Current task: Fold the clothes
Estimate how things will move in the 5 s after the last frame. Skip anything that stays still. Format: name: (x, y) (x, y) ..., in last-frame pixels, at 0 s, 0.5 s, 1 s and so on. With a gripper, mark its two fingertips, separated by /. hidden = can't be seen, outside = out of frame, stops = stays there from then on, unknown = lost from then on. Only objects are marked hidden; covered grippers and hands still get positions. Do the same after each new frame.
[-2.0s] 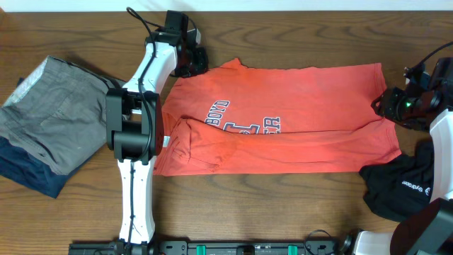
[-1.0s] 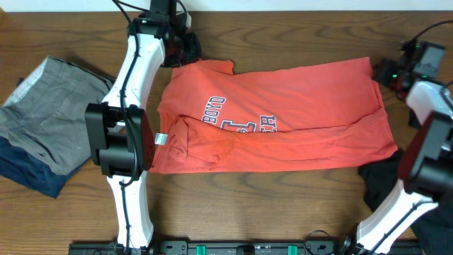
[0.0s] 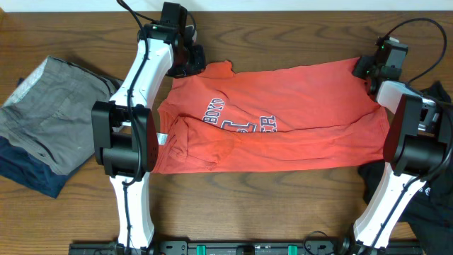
red t-shirt: (275, 120) (275, 120) (275, 120) (275, 120) (275, 120) (276, 123) (274, 131) (273, 138) (272, 142) stops
robot's left gripper: (199, 69)/(200, 69) (198, 76)/(199, 76) (197, 81)/(198, 81) (197, 80)/(198, 79) (197, 79)/(198, 79) (197, 83)/(197, 83) (190, 99)/(191, 99) (186, 120)/(186, 119) (182, 141)/(183, 141) (175, 150)/(180, 149) (187, 127)/(191, 126)
robot's right gripper: (365, 61)/(366, 61) (378, 67)/(378, 67) (393, 57)/(403, 62) (354, 58)/(382, 67) (361, 63)/(361, 64) (376, 76)/(376, 76) (394, 92)/(394, 92) (395, 112)/(395, 112) (399, 121)/(399, 121) (401, 128)/(409, 131) (376, 125)/(387, 127)

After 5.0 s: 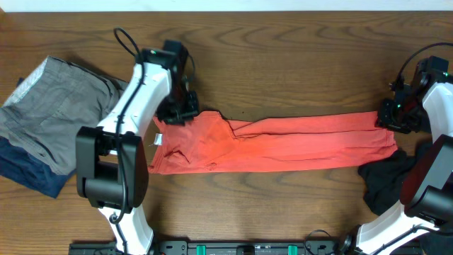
red t-shirt: (271, 143) (272, 144) (273, 144) (273, 144) (273, 144) (273, 144) (273, 143) (271, 142) (269, 141) (265, 140) (260, 139)
robot's left gripper: (187, 127)/(191, 126) (187, 150)/(191, 149) (189, 121)/(208, 116) (215, 122)/(234, 119) (222, 126)/(223, 126) (248, 138)/(248, 138) (248, 142)/(262, 144) (197, 141)/(210, 138) (181, 149)/(194, 144) (159, 135)/(177, 123) (156, 132)/(178, 117)
robot's right gripper: (376, 125)/(387, 127) (377, 125)/(388, 128) (377, 124)/(388, 127) (377, 124)/(388, 127) (377, 123)/(389, 126) (377, 123)/(389, 126) (376, 124)/(388, 127) (376, 125)/(388, 129) (374, 129)/(388, 133) (369, 134)/(384, 139) (355, 148)/(372, 154)

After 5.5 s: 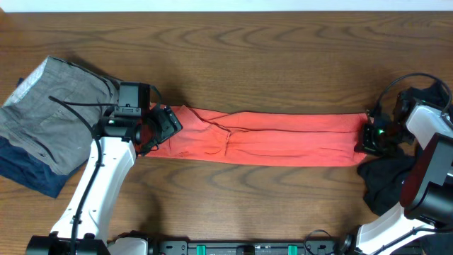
red t-shirt: (255, 137) (270, 132) (253, 135) (246, 135) (244, 135) (243, 135) (243, 135) (245, 135) (228, 131) (224, 129) (252, 134)
robot's left gripper: (155, 138)/(178, 123) (155, 141)/(178, 126) (155, 143)/(178, 128) (155, 144)/(178, 128) (155, 144)/(178, 129) (154, 145)/(178, 129) (155, 140)/(185, 128) (166, 137)/(185, 132) (157, 129)/(158, 129) (188, 108)/(189, 108) (257, 116)/(258, 116)
robot's right gripper: (357, 149)/(357, 149) (389, 121)/(389, 121) (330, 120)/(330, 120) (296, 136)/(297, 135) (276, 138)/(284, 136) (273, 125)/(283, 122) (294, 128)/(306, 127) (314, 122)/(329, 123) (337, 124)/(352, 127) (353, 128)/(368, 131) (349, 129)/(364, 132)

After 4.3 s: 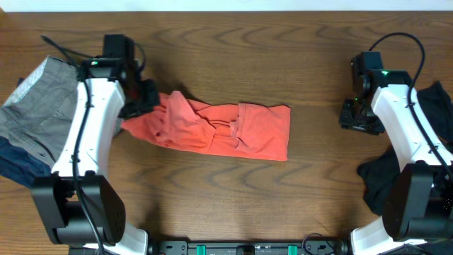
red t-shirt: (210, 127) (246, 132) (260, 135) (265, 136) (265, 135) (268, 135) (277, 135) (260, 130) (262, 130) (264, 131) (266, 131)
robot's left gripper: (154, 108)/(155, 107) (243, 111)/(243, 111) (269, 117)/(270, 118) (267, 116)/(269, 116) (260, 111)/(262, 111) (269, 112)/(273, 113) (272, 118)/(288, 124) (211, 80)/(228, 79) (223, 108)/(238, 108) (214, 136)/(229, 136) (215, 118)/(237, 115)
robot's right gripper: (351, 126)/(366, 130) (350, 129)/(365, 132) (347, 130)/(363, 132) (332, 131)/(335, 132) (298, 146)/(301, 146) (296, 147)/(299, 147) (315, 141)/(323, 143) (301, 102)/(306, 102) (275, 147)/(280, 147) (287, 145)/(295, 144) (303, 122)/(316, 121)

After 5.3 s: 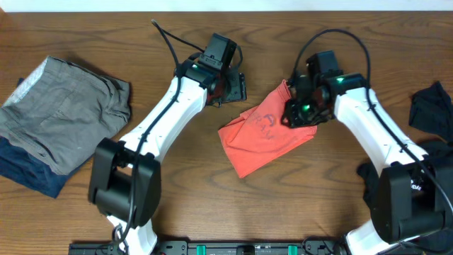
red t-shirt: (266, 131) (263, 132) (252, 130) (252, 130) (251, 130) (246, 127) (198, 110) (106, 91) (71, 100) (71, 106) (68, 106)
robot's left gripper: (221, 95)/(243, 92) (225, 121)/(243, 119) (215, 161)/(224, 160) (209, 106)/(239, 101) (220, 103)/(247, 102) (243, 108)/(245, 108) (189, 74)/(191, 74) (77, 78)/(78, 76) (26, 97)/(34, 88) (27, 100)/(47, 71) (138, 105)/(167, 93)
robot's right gripper: (279, 124)/(287, 123) (269, 158)/(276, 157) (298, 130)/(310, 131) (306, 138)/(321, 139) (306, 141)/(322, 141) (307, 142)/(322, 143) (307, 143)/(323, 144) (308, 143)/(323, 144) (308, 145)/(324, 145) (308, 146)/(325, 147) (286, 137)/(316, 139)

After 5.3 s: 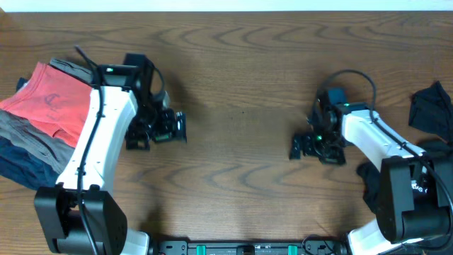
robot's left gripper: (151, 149)/(186, 144) (142, 152)/(179, 151) (117, 170)/(160, 175) (115, 174)/(159, 179) (115, 174)/(159, 179) (115, 174)/(159, 179) (115, 174)/(159, 179) (115, 174)/(159, 179) (115, 174)/(159, 179) (114, 179)/(156, 179) (124, 157)/(162, 158)
robot's right gripper: (292, 159)/(322, 165) (305, 147)/(337, 154) (330, 154)/(368, 158) (331, 173)/(369, 179) (331, 179)/(369, 184) (322, 152)/(361, 146) (315, 147)/(354, 139) stops

